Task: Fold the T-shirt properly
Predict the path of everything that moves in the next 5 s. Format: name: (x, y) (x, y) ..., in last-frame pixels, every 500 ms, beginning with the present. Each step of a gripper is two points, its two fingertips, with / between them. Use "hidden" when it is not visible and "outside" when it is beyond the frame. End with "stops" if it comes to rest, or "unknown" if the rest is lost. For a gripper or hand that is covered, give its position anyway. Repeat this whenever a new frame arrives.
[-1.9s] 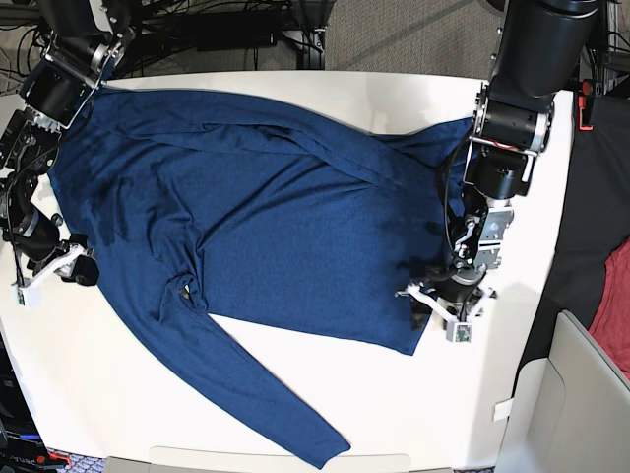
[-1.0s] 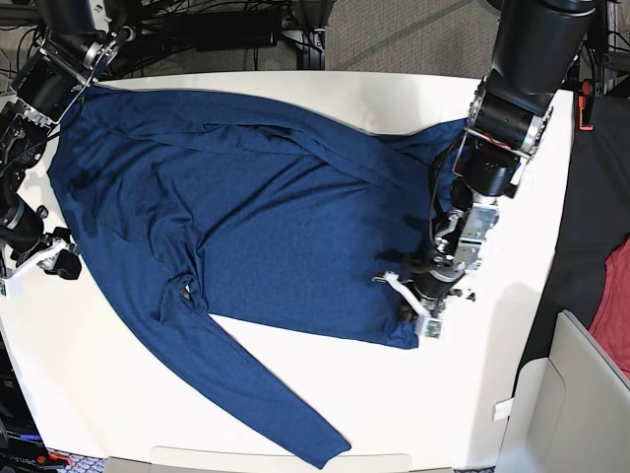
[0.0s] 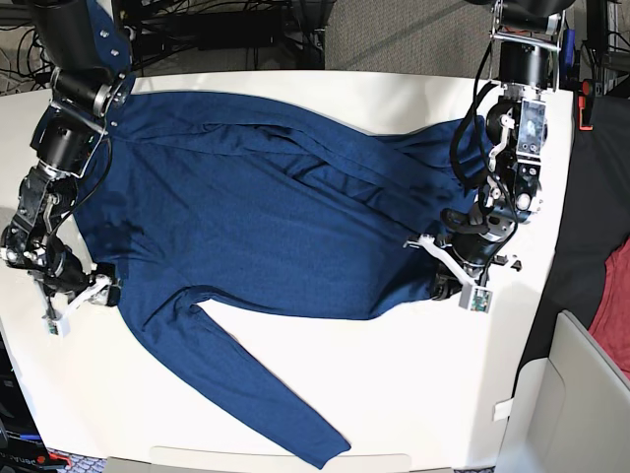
navy blue long-sleeved T-shirt: (254, 225) (256, 223) (256, 223) (257, 222) (245, 199) (229, 183) stops
robot's left gripper: (438, 295)/(436, 295) (449, 280)/(448, 280) (448, 282)/(446, 282) (445, 279)/(443, 278) (476, 253)/(474, 253) (472, 232)/(470, 231) (478, 197)/(475, 197) (508, 186)/(477, 185) (532, 201)/(500, 204) (526, 198)/(494, 202) (526, 198)/(494, 202)
robot's right gripper: (120, 295)/(92, 292) (138, 293)/(109, 292) (134, 288)/(106, 284) (136, 279)/(134, 279) (89, 231)/(87, 231) (59, 183)/(57, 183) (65, 161)/(63, 161) (51, 167)/(37, 164) (105, 273)/(89, 272) (155, 329)/(139, 329) (146, 312)/(130, 312)

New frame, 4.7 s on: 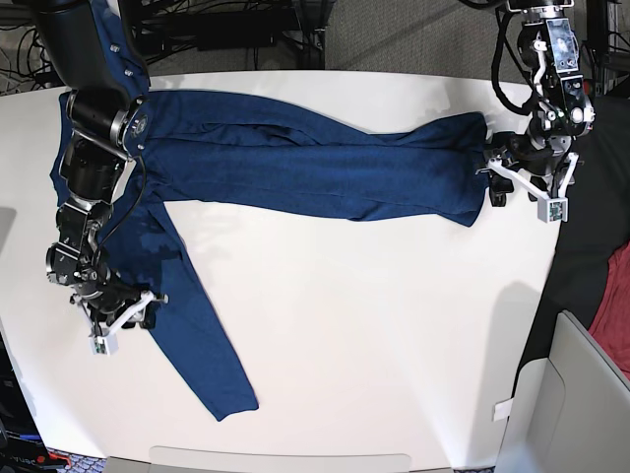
navy blue long-sleeved T-shirt: (226, 179) (226, 179) (226, 179) (233, 177) (247, 172) (257, 169) (259, 169) (259, 169) (259, 169) (260, 166) (261, 163)
robot's left gripper: (526, 198)/(494, 201) (526, 198)/(494, 202) (526, 211)/(493, 213) (525, 204)/(491, 206) (520, 203)/(487, 206) (518, 195)/(485, 197) stops
robot's right gripper: (157, 320)/(140, 320) (136, 309)/(120, 309) (146, 292)/(131, 291) (157, 268)/(155, 268) (234, 222)/(232, 224) (296, 154)/(294, 156) (260, 164)/(234, 183) (199, 261)/(174, 268) (205, 268)/(182, 275) (219, 258)/(212, 261) (296, 257)/(293, 259)

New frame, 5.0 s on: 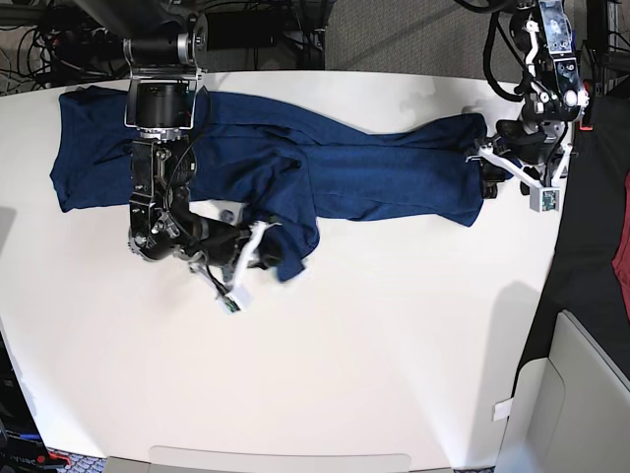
navy blue long-sleeved T-shirt: (261, 163) (263, 161) (266, 159) (267, 159) (267, 159) (267, 159) (267, 159) (267, 159) (267, 159) (278, 158) (310, 158)
robot's left gripper: (518, 191)/(485, 193) (530, 189)/(498, 193) (563, 175)/(532, 183) (558, 168)/(527, 176) (557, 166)/(526, 173) (538, 170)/(502, 171) (541, 167)/(506, 165) (506, 165)/(477, 165) (484, 166)/(460, 165) (483, 164)/(478, 163) (501, 181)/(496, 179)
robot's right gripper: (285, 253)/(283, 254) (406, 219)/(404, 221) (438, 210)/(437, 213) (439, 175)/(437, 183) (433, 215)/(424, 236) (222, 222)/(206, 237) (205, 205)/(188, 220) (201, 201)/(185, 217) (200, 198)/(183, 214) (168, 195)/(151, 209) (165, 198)/(147, 212)

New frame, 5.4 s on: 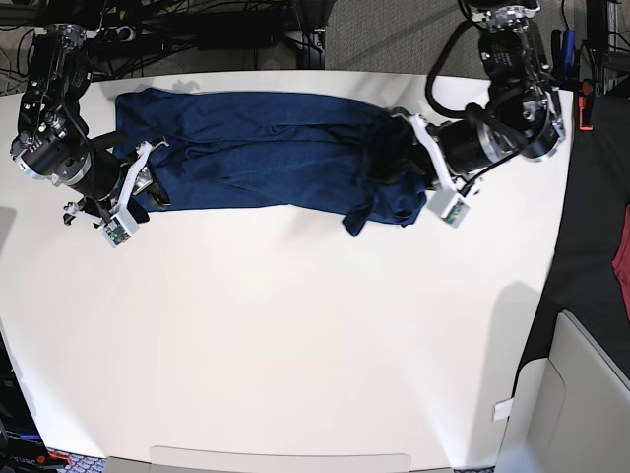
navy blue long-sleeved T-shirt: (271, 156) (257, 153) (263, 154) (263, 154) (263, 154) (263, 154) (264, 152) (264, 152) (265, 152) (267, 152) (273, 152)
robot's left gripper: (385, 177)/(380, 173) (333, 163)/(318, 150) (415, 184)/(391, 168) (332, 179)/(311, 157) (391, 193)/(368, 175) (388, 172)/(367, 152) (389, 126)/(374, 109) (392, 121)/(376, 102) (434, 178)/(415, 162) (434, 177)/(415, 162) (429, 177)/(409, 162)
robot's right gripper: (166, 195)/(148, 208) (166, 194)/(149, 207) (171, 194)/(153, 207) (179, 199)/(161, 212) (164, 193)/(146, 207) (127, 184)/(109, 194) (127, 185)/(108, 195) (134, 183)/(115, 193) (142, 141)/(118, 149) (153, 154)/(127, 161) (175, 162)/(152, 168)

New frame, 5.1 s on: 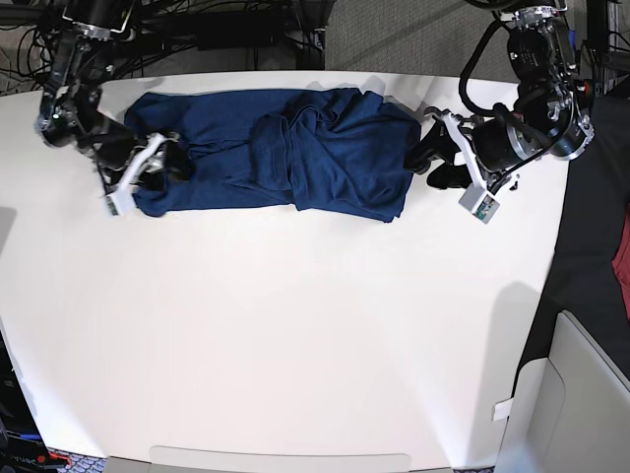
navy blue long-sleeved T-shirt: (275, 152) (269, 157) (264, 162) (304, 159) (356, 154) (354, 166) (340, 182) (349, 199) (367, 187) (378, 184) (379, 184)
robot's left gripper: (430, 178)/(411, 163) (431, 178)/(411, 162) (431, 177)/(411, 162) (432, 168)/(413, 155) (430, 152)/(412, 140) (424, 138)/(417, 133) (370, 132)/(366, 128) (357, 183)/(352, 180) (427, 209)/(422, 207) (473, 201)/(468, 200) (446, 191)/(441, 188)
robot's right gripper: (195, 163)/(173, 170) (164, 177)/(160, 178) (181, 208)/(177, 210) (337, 193)/(334, 196) (372, 186)/(368, 190) (324, 231)/(320, 234) (318, 246)/(314, 249) (371, 243)/(368, 247) (418, 181)/(416, 186) (433, 156)/(428, 174) (346, 250)/(335, 263)

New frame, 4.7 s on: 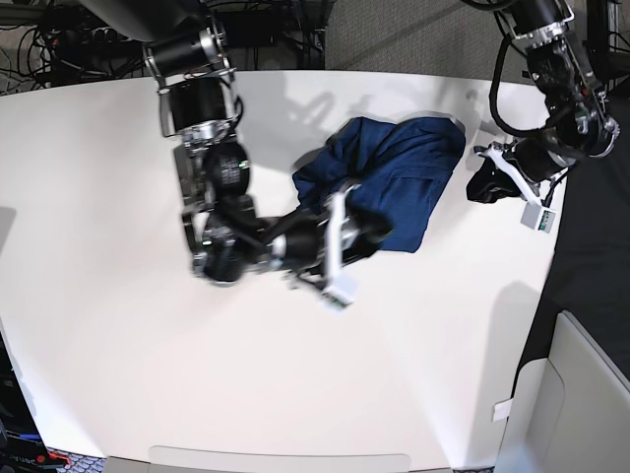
robot's left gripper: (475, 196)/(470, 195) (425, 187)/(420, 184) (418, 170)/(413, 168) (421, 182)/(416, 179) (407, 156)/(402, 152) (439, 136)/(434, 131) (463, 157)/(443, 145) (440, 144)/(421, 132) (434, 146)/(428, 142) (458, 157)/(439, 148) (422, 141)/(414, 137)
robot's right gripper: (391, 216)/(381, 232) (357, 252)/(344, 264) (375, 181)/(369, 194) (283, 165)/(278, 177) (295, 225)/(288, 235) (314, 232)/(307, 241) (311, 228)/(304, 237) stops

